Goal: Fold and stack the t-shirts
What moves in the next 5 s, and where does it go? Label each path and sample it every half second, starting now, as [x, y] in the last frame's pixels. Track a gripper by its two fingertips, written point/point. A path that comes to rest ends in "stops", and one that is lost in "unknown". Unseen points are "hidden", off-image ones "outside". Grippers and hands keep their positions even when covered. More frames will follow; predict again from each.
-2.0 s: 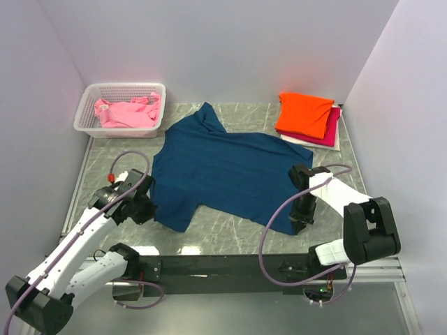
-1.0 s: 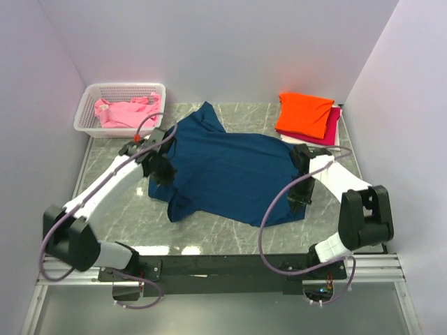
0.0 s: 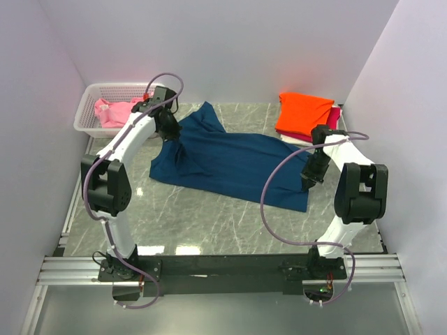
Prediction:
dark blue t-shirt: [228, 161] [228, 160] [229, 158] [229, 158] [229, 158] [229, 158] [229, 158] [226, 166] [222, 186] [222, 191] [222, 191]
robot's left gripper: [178, 138]/[178, 138] [177, 130]/[177, 130] [178, 128]/[178, 128] [179, 125]/[180, 124] [176, 122]/[188, 114] [176, 153]/[186, 146] [176, 161]/[186, 156] [171, 174]/[181, 168] [164, 196]/[175, 188] [170, 203]/[181, 197] [171, 207]/[179, 203]
robot's right gripper: [304, 191]/[304, 191] [309, 187]/[309, 187] [308, 183]/[308, 183] [305, 175]/[309, 178] [302, 164]/[310, 170] [287, 172]/[294, 177] [285, 182]/[292, 187] [285, 192]/[292, 197] [286, 214]/[294, 221] [290, 203]/[298, 209] [288, 202]/[296, 207]

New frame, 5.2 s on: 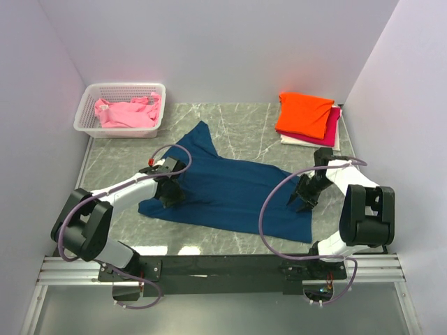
robot's left gripper: [173, 205]/[180, 201] [173, 205]/[180, 201] [174, 204]/[179, 202] [178, 199]/[178, 199] [184, 188]/[184, 188] [182, 194]/[182, 194] [173, 201]/[180, 198] [173, 202]/[178, 199] [173, 202]/[176, 201] [178, 195]/[178, 195] [187, 183]/[187, 183]
robot's right gripper: [288, 205]/[296, 211] [288, 205]/[295, 210] [287, 205]/[295, 210] [287, 205]/[294, 210] [286, 204]/[293, 209] [284, 201]/[291, 206] [282, 201]/[289, 207] [281, 202]/[289, 207] [280, 202]/[287, 207] [279, 202]/[287, 207] [279, 196]/[287, 201]

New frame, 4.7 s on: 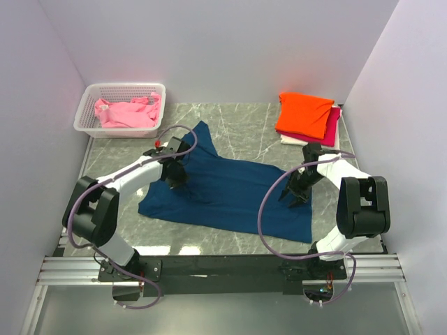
dark blue t-shirt: [222, 191] [222, 191] [222, 191] [222, 191] [222, 191] [222, 191] [222, 191] [222, 191] [223, 196] [224, 202] [225, 207]
robot's left gripper: [183, 185]/[183, 185] [192, 177]/[192, 177] [200, 171]/[200, 171] [206, 171]/[206, 171] [210, 170]/[210, 170] [206, 166]/[222, 161] [184, 168]/[204, 161] [179, 179]/[198, 170] [177, 189]/[196, 179] [172, 210]/[192, 199] [175, 182]/[196, 171]
robot's right gripper: [279, 201]/[287, 206] [280, 195]/[288, 200] [281, 195]/[289, 200] [282, 194]/[289, 199] [282, 194]/[289, 199] [282, 192]/[290, 197] [280, 185]/[288, 190] [278, 190]/[286, 195] [279, 192]/[287, 196] [286, 200]/[294, 204] [306, 189]/[313, 193]

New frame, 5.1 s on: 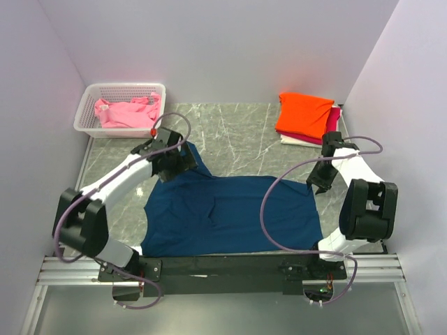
robot's left gripper: [175, 178]/[195, 167] [172, 163]/[191, 152] [172, 165]/[191, 154] [173, 163]/[192, 152] [175, 162]/[194, 152] [176, 163]/[194, 152] [176, 164]/[195, 153] [177, 165]/[196, 154] [184, 154]/[198, 146] [186, 147]/[197, 141] [188, 145]/[194, 141]
robot's right gripper: [309, 190]/[315, 193] [307, 192]/[311, 195] [307, 194]/[307, 194] [307, 193]/[307, 193] [306, 189]/[306, 189] [305, 191]/[305, 191] [304, 189]/[305, 189] [304, 191]/[304, 191] [303, 190]/[303, 190] [303, 187]/[303, 187] [303, 185]/[303, 185]

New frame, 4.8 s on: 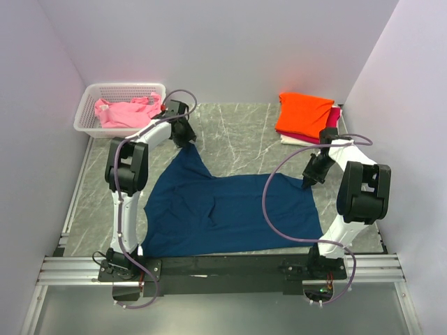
dark blue t-shirt: [226, 209] [226, 209] [226, 209] [226, 209] [226, 198] [226, 182] [226, 181] [227, 185] [228, 189] stops
robot's left gripper: [187, 145]/[195, 141] [188, 145]/[192, 142] [188, 145]/[189, 145] [189, 144]/[189, 144] [190, 125]/[190, 125] [186, 106]/[186, 106] [178, 131]/[178, 131] [172, 153]/[172, 153] [164, 159]/[164, 159] [161, 166]/[161, 166] [158, 181]/[158, 181]
robot's right gripper: [303, 186]/[303, 186] [303, 185]/[303, 185] [302, 185]/[302, 185] [303, 177]/[303, 177] [303, 166]/[303, 166] [303, 148]/[303, 148] [302, 159]/[302, 159] [304, 161]/[304, 161] [307, 170]/[307, 170] [309, 174]/[309, 174] [310, 181]/[310, 181]

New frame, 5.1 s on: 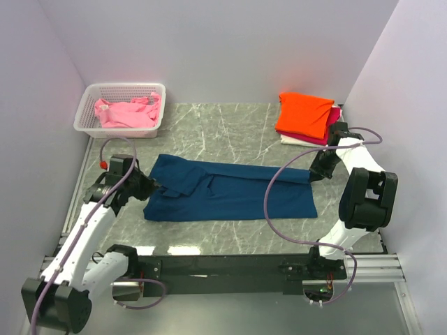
robot's left gripper: [159, 185]/[159, 185] [155, 193]/[164, 185] [156, 188]/[164, 181] [162, 183]/[162, 183] [161, 184]/[161, 184] [160, 191]/[160, 191] [159, 194]/[159, 194] [158, 198]/[158, 198] [159, 201]/[159, 201] [158, 206]/[160, 205] [160, 204]/[164, 200]
robot's right gripper: [310, 181]/[310, 181] [310, 183]/[310, 183] [309, 183]/[309, 183] [309, 183]/[309, 183] [309, 183]/[309, 183] [309, 184]/[309, 184] [311, 184]/[311, 184] [312, 184]/[312, 184] [312, 184]/[315, 186] [275, 175]/[285, 177] [221, 196]/[230, 196]

